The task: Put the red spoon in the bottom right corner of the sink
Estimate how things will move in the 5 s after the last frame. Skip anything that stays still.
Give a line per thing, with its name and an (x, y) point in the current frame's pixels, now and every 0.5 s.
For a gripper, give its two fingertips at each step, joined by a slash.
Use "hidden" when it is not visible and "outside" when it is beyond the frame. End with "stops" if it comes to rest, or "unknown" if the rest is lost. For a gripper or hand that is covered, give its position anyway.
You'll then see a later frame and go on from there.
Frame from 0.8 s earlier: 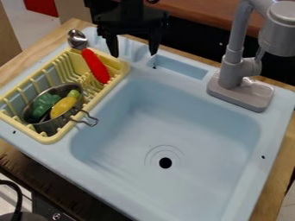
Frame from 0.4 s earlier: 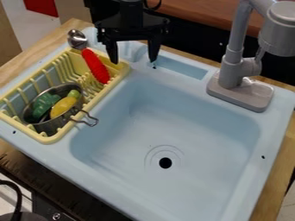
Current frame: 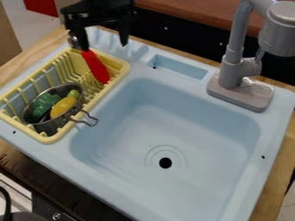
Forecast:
red-handled spoon: (90, 57) (90, 57) (90, 57) (90, 57) (91, 57) (89, 53) (93, 42) (116, 57) (158, 101) (198, 126) (216, 159)
black robot gripper: (86, 50)/(124, 46) (84, 57)/(119, 51) (81, 63)/(113, 57) (79, 70)/(108, 63) (82, 69)/(105, 63) (83, 63)/(100, 57) (86, 51)/(103, 44) (106, 67)/(126, 58) (146, 111)/(170, 104) (186, 136)/(212, 130) (203, 167)/(230, 165)

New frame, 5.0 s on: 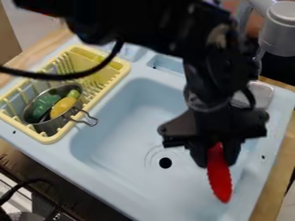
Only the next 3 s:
red-handled spoon: (216, 159) (212, 177) (208, 195) (204, 199) stops
black robot gripper: (203, 167)/(230, 165) (197, 186)/(227, 182) (191, 205)/(225, 199) (182, 210)/(231, 201) (170, 181)/(220, 170) (149, 141)/(196, 133) (121, 96)/(163, 93)

